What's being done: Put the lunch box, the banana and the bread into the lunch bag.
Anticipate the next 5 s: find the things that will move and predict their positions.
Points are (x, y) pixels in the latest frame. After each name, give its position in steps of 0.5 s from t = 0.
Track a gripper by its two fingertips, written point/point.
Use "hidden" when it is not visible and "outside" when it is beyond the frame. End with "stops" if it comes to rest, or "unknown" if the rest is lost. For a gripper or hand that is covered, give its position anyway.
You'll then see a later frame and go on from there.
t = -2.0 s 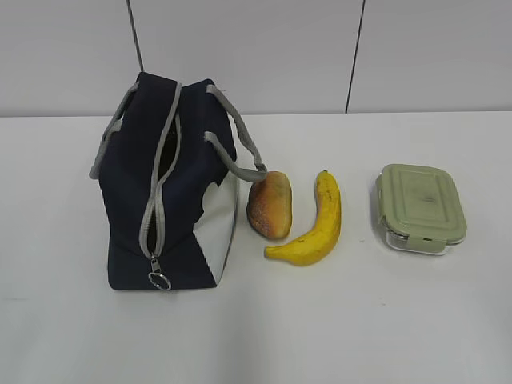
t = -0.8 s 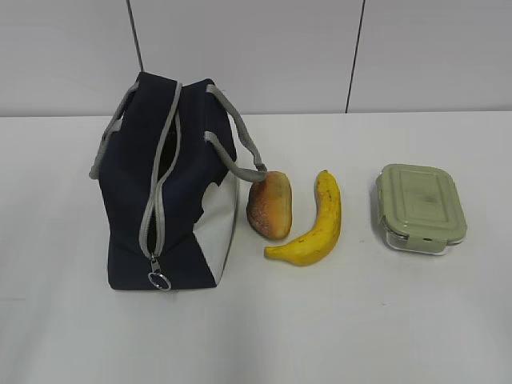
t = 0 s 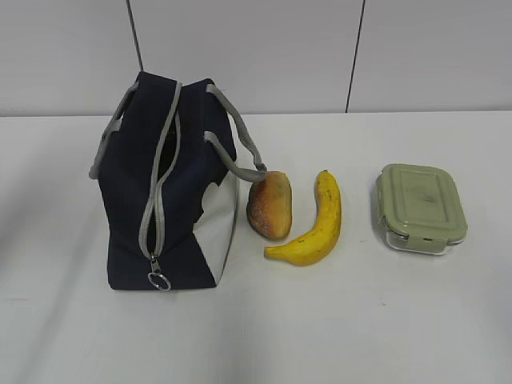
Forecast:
robot's left gripper: outside (19, 108)/(58, 96) (83, 110)/(117, 91) (120, 127)/(157, 116) (132, 129)/(148, 125) (139, 127)/(139, 127) stops
robot's right gripper: outside outside outside outside outside outside outside outside outside outside (494, 193)/outside

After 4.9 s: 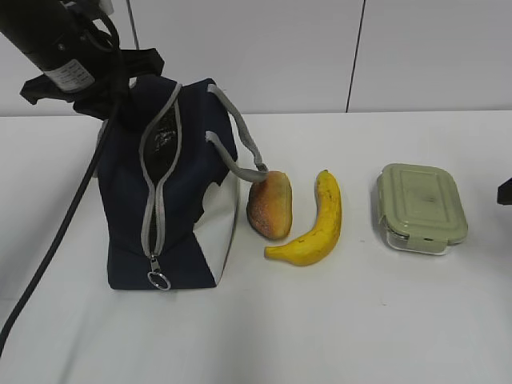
navy lunch bag: (173, 185) (173, 185) (173, 185) (173, 185) (173, 185) (173, 185) (173, 185) (173, 185) (172, 185) (180, 179) (191, 172)
green-lidded lunch box: (421, 209) (421, 209) (421, 209) (421, 209) (421, 209) (419, 208) (419, 208) (414, 209) (406, 175) (359, 141) (303, 93)
robot's left gripper: (139, 126)/(139, 126) (140, 126)/(140, 126) (140, 126)/(140, 126) (140, 126)/(140, 126) (140, 126)/(140, 126) (140, 126)/(140, 126) (140, 126)/(140, 126) (140, 126)/(140, 126) (139, 129)/(139, 129) (148, 127)/(148, 127) (160, 115)/(160, 115)
robot's right gripper: (499, 196)/outside (473, 191)/(505, 210) (470, 186)/(501, 206) (444, 207)/(470, 229) (432, 198)/(454, 218) (426, 193)/(445, 214) (427, 194)/(445, 214) (429, 197)/(441, 211) (422, 166)/(431, 183) (407, 143)/(413, 162) (326, 73)/(333, 95)

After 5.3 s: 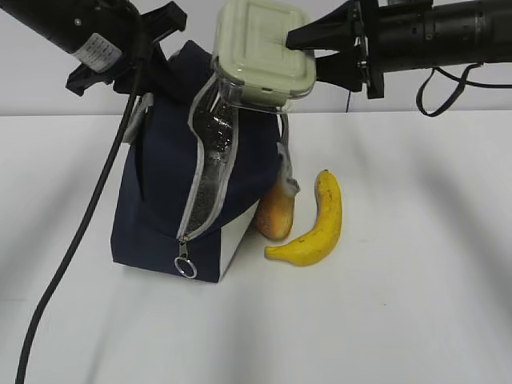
navy lunch bag: (199, 166) (225, 146) (230, 137) (229, 137) (243, 146) (231, 159) (227, 161) (224, 162) (221, 164) (214, 166) (208, 171)
green-lidded lunch box: (263, 55) (254, 98) (250, 124) (231, 141) (220, 180) (218, 195) stops
brown bread roll: (274, 206) (290, 208) (290, 209) (290, 209) (291, 209) hidden hidden hidden (293, 209) stops
robot's left gripper: (186, 97)/(186, 97) (205, 66)/(205, 66) (225, 48)/(225, 48) (230, 52)/(230, 52) (237, 45)/(237, 45) (221, 69)/(221, 69) (217, 74)/(217, 74) (217, 74)/(217, 74) (202, 90)/(202, 90) (155, 123)/(155, 123) (160, 139)/(160, 139)
robot's right gripper: (286, 43)/(294, 67) (273, 93)/(286, 109) (265, 107)/(280, 121) (236, 101)/(251, 119) (227, 84)/(249, 116) (276, 74)/(294, 105) (326, 141)/(354, 161) (302, 180)/(325, 197) (305, 176)/(305, 176) (288, 134)/(288, 134) (282, 140)/(282, 140)

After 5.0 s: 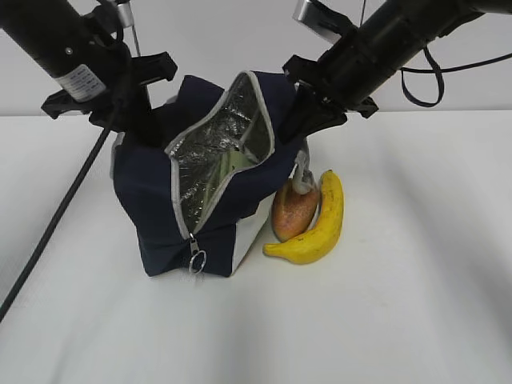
navy lunch bag: (208, 171) (204, 170) (202, 170) (201, 171) stops
yellow banana: (314, 222) (314, 222) (314, 222) (314, 222) (314, 222) (314, 222) (314, 222) (314, 222) (315, 223) (316, 225) (333, 205)
robot's left gripper: (159, 141)/(159, 141) (150, 138)/(150, 138) (144, 139)/(144, 139) (138, 140)/(138, 140) (136, 139)/(136, 139) (136, 139)/(136, 139) (135, 139)/(135, 139) (135, 139)/(135, 139) (135, 140)/(135, 140) (136, 144)/(136, 144) (136, 144)/(136, 144)
robot's right gripper: (281, 139)/(281, 139) (279, 140)/(289, 143) (275, 142)/(308, 151) (323, 113)/(360, 119) (347, 120)/(381, 126) (349, 188)/(380, 196) (339, 211)/(369, 221) (325, 204)/(362, 217) (316, 208)/(350, 219) (315, 217)/(344, 227) (329, 220)/(349, 224)

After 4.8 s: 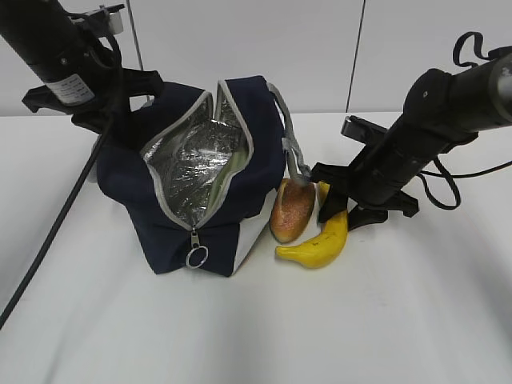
yellow banana: (322, 228) (359, 156) (281, 77) (212, 66) (218, 105) (223, 143) (216, 160) (202, 182) stops
robot's right gripper: (321, 222)/(340, 228) (350, 152)/(372, 153) (273, 71)/(291, 82) (207, 58)/(223, 75) (202, 116)/(216, 129) (220, 139)/(237, 150) (214, 135)/(242, 154) (198, 80)/(229, 105) (279, 90)/(318, 97) (326, 99)/(364, 103) (338, 182)/(374, 190)

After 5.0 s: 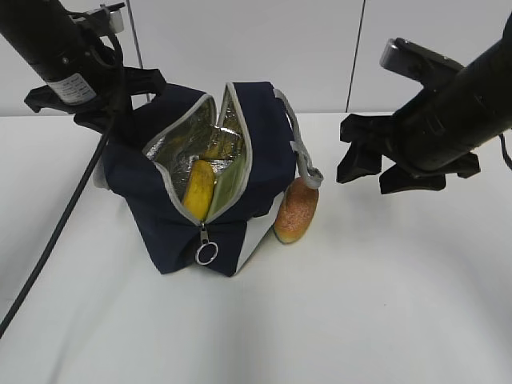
brown bread roll: (296, 210) (296, 210) (295, 210) (295, 210) (294, 210) (289, 208) (303, 192) (351, 165) (362, 128) (311, 62) (248, 63)
robot's right gripper: (337, 177)/(374, 185) (328, 206)/(362, 216) (301, 210)/(332, 223) (292, 193)/(328, 208) (281, 193)/(315, 208) (269, 198)/(302, 214) (277, 194)/(301, 205) (340, 158)/(364, 167) (378, 132)/(405, 139) (319, 37)/(337, 62) (237, 51)/(256, 76)

